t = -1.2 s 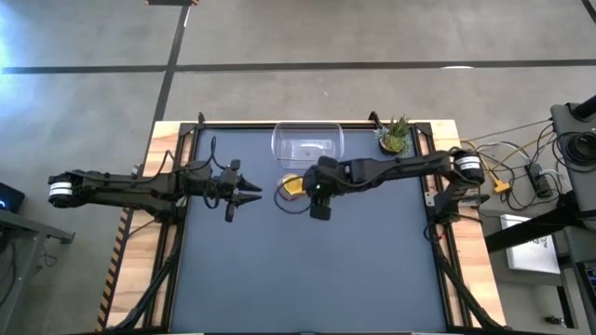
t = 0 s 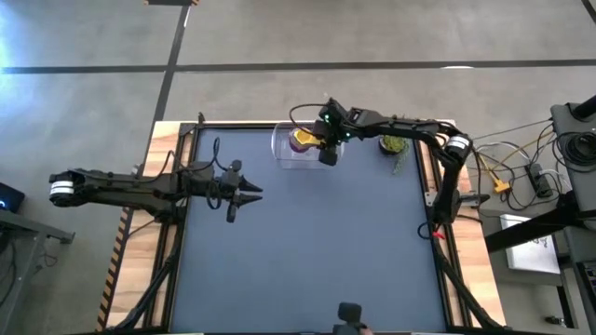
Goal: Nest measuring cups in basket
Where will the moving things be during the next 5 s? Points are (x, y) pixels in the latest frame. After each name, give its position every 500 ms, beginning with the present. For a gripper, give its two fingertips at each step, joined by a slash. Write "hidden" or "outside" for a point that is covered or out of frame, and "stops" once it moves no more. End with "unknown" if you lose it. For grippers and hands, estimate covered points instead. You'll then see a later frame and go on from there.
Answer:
robot's left gripper: (263, 192)/(262, 197) (263, 191)/(262, 196) (262, 191)/(262, 197) (254, 189)/(253, 194) (237, 185)/(236, 190) (239, 190)/(238, 195) (228, 183)/(227, 189) (229, 187)/(229, 192) (235, 198)/(235, 199) stops
robot's right gripper: (318, 145)/(319, 139) (317, 150)/(319, 141) (316, 146)/(318, 135) (326, 140)/(328, 131) (345, 140)/(346, 135) (368, 154)/(369, 153) (386, 160)/(386, 159) (382, 166)/(382, 165) (380, 168)/(380, 167) stops

